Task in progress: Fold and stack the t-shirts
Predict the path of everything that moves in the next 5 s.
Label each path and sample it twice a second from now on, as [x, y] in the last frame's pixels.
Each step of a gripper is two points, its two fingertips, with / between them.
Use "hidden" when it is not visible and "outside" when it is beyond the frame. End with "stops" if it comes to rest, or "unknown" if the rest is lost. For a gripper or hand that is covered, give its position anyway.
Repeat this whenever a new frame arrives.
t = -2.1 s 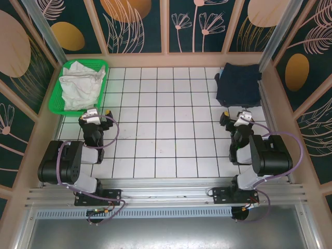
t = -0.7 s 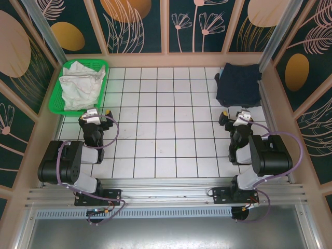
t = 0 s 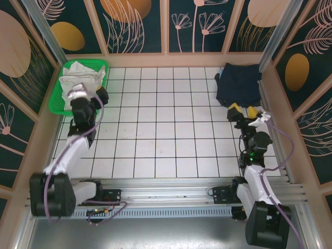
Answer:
green plastic basket: [79, 87] [80, 87] [93, 90] [135, 93] [124, 93] [95, 90] [91, 87] [84, 88] stops
white t-shirt with robot print: [81, 85] [82, 85] [91, 87] [137, 88] [126, 88] [96, 87] [93, 83] [86, 84] stops
crumpled plain white t-shirt: [81, 92] [82, 92] [93, 94] [135, 97] [125, 97] [96, 94] [93, 91] [86, 92] stops
robot's left gripper: [81, 95]/[99, 88] [96, 92]/[111, 91] [115, 97]/[119, 97] [155, 108]/[158, 108] [143, 107]/[146, 108] [116, 99]/[119, 100] [106, 97]/[108, 97] [101, 91]/[110, 92] [101, 74]/[109, 73] [104, 84]/[110, 83] [103, 83]/[109, 83]
robot's right gripper: [234, 104]/[249, 107] [221, 113]/[234, 116] [221, 115]/[234, 120] [221, 117]/[234, 122] stops

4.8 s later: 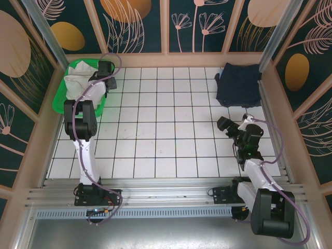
white t-shirt with robot print: [86, 85] [85, 85] [85, 85] [85, 85] [85, 85] [83, 77] [87, 66] [132, 85] [145, 94] [143, 104] [142, 110]
robot's left gripper: [102, 84]/[109, 83] [102, 82]/[108, 81] [99, 77]/[107, 77] [100, 78]/[106, 77] [104, 79]/[105, 79] [84, 56]/[84, 56] [74, 7]/[74, 7] [124, 5]/[124, 5] [147, 37]/[147, 37] [112, 79]/[131, 78] [128, 96]/[145, 98]
robot's right gripper: [221, 118]/[233, 124] [221, 117]/[234, 124] [221, 117]/[234, 124] [221, 117]/[234, 124] [222, 117]/[234, 123] [222, 117]/[234, 123] [221, 117]/[233, 123] [221, 117]/[233, 122] [220, 116]/[232, 122] [196, 119]/[209, 122] [165, 122]/[179, 122]

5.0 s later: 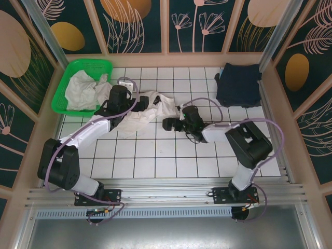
white t-shirt with robot print: [142, 110] [142, 110] [142, 110] [155, 95] [167, 80] [177, 72] [175, 89] [173, 105] [176, 105] [182, 94] [188, 92]
robot's left gripper: [128, 96]/[145, 98] [122, 99]/[140, 101] [129, 100]/[144, 103] [143, 104]/[151, 106] [155, 74]/[155, 74] [180, 13]/[180, 13] [120, 103]/[135, 97] [120, 104]/[137, 100] [135, 92]/[143, 91] [137, 93]/[137, 93] [122, 62]/[125, 62]
robot's right gripper: [165, 122]/[179, 122] [164, 123]/[174, 121] [188, 123]/[190, 123] [186, 123]/[197, 124] [187, 120]/[200, 121] [191, 114]/[204, 114] [190, 125]/[205, 126] [170, 122]/[183, 121] [183, 117]/[183, 117] [192, 89]/[192, 89] [209, 65]/[209, 65]

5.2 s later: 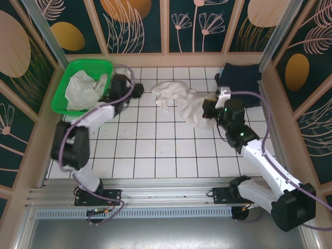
white t-shirt with robot print: [189, 102] [191, 105] [191, 105] [188, 107] [178, 108] [177, 109] [178, 99] [176, 105] [173, 115] [171, 124] [171, 124]
robot's left gripper: [138, 87]/[142, 86] [157, 98]/[164, 98] [158, 98]/[164, 98] [154, 98]/[154, 98] [138, 101]/[138, 101] [135, 101]/[135, 101] [116, 83]/[116, 83] [120, 30]/[120, 30] [106, 80]/[106, 80] [107, 131]/[117, 127] [127, 122]/[137, 119]
robot's right gripper: [205, 99]/[205, 99] [214, 120]/[214, 120] [213, 122]/[214, 122] [209, 124]/[222, 127] [214, 128]/[225, 133] [216, 124]/[217, 124] [236, 87]/[236, 87] [232, 35]/[232, 35] [230, 89]/[231, 89] [217, 132]/[224, 136] [198, 121]/[206, 124]

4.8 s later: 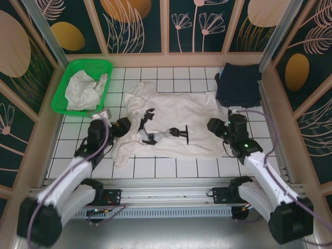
white t-shirt with robot print: [171, 124] [170, 124] [168, 124] [165, 125] [163, 126] [162, 122] [160, 116] stops
robot's left gripper: [118, 123]/[127, 119] [130, 124]/[133, 123] [108, 123]/[108, 123] [96, 135]/[103, 130] [127, 105]/[133, 103] [134, 90]/[139, 89] [128, 77]/[132, 75] [119, 79]/[127, 76] [129, 131]/[137, 130] [130, 141]/[135, 140] [134, 146]/[136, 146]
robot's right gripper: [210, 122]/[218, 126] [202, 119]/[211, 124] [214, 122]/[222, 127] [216, 120]/[223, 125] [205, 101]/[213, 105] [202, 92]/[209, 96] [201, 79]/[207, 84] [191, 87]/[203, 91] [201, 129]/[212, 132] [206, 134]/[217, 138] [212, 134]/[224, 139]

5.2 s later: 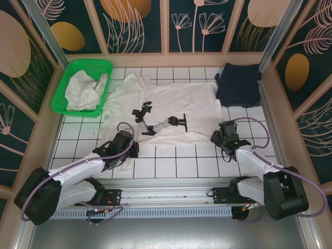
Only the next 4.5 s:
robot's left gripper: [137, 147]/[137, 147] [138, 146]/[138, 146] [142, 152]/[142, 152] [137, 125]/[151, 125] [143, 109]/[155, 108] [147, 98]/[156, 97] [148, 95]/[156, 93] [146, 94]/[154, 92] stops
robot's right gripper: [216, 136]/[224, 140] [220, 136]/[221, 137] [214, 116]/[220, 119] [213, 125]/[221, 128] [219, 128]/[221, 129] [225, 122]/[225, 122] [222, 132]/[223, 132] [221, 135]/[226, 139] [212, 129]/[215, 130] [219, 128]/[220, 128]

